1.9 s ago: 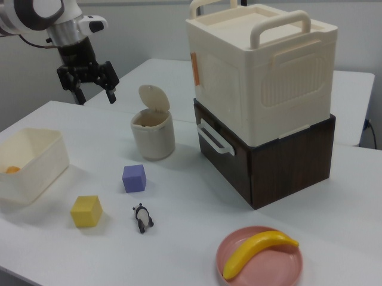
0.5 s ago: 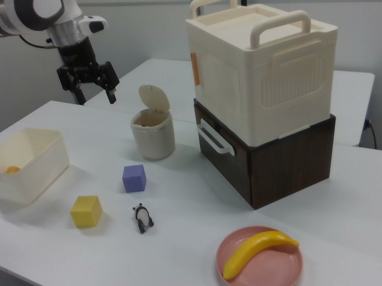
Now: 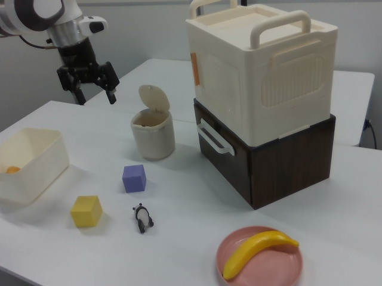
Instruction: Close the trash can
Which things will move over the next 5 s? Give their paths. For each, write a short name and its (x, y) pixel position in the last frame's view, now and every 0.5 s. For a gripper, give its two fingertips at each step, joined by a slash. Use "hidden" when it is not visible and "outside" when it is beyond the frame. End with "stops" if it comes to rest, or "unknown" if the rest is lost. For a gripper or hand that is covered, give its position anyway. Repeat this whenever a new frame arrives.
gripper: (113, 102)/(85, 104) (113, 102)/(85, 104) (113, 102)/(85, 104) (110, 106)/(91, 107) (102, 109)/(102, 109) (111, 97)/(111, 97) (142, 88)/(142, 88) (157, 71)/(157, 71) (158, 76)/(158, 76) (155, 81)/(155, 81) (153, 82)/(153, 82)

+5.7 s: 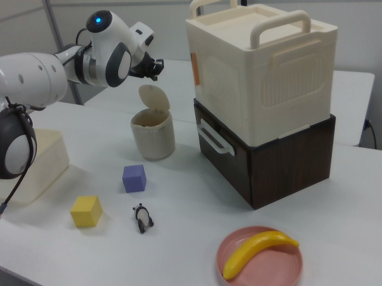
gripper: (156, 79)/(156, 79) (156, 83)/(156, 83) (155, 83)/(155, 83) (154, 86)/(154, 86) (151, 95)/(151, 95) (148, 92)/(148, 92) (151, 98)/(151, 98) (150, 106)/(150, 106) (149, 112)/(148, 112) (147, 119)/(147, 119) (147, 123)/(146, 123)

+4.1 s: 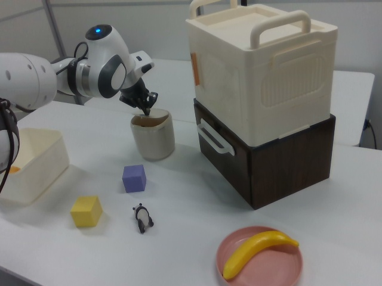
gripper: (149, 113)/(148, 113) (147, 120)/(147, 120) (147, 123)/(146, 123) (147, 124)/(146, 124) (147, 120)/(147, 120) (137, 97)/(137, 97) (108, 98)/(107, 98) (93, 91)/(84, 91) (104, 90)/(81, 90) (105, 91)/(80, 90) (107, 92)/(81, 92)

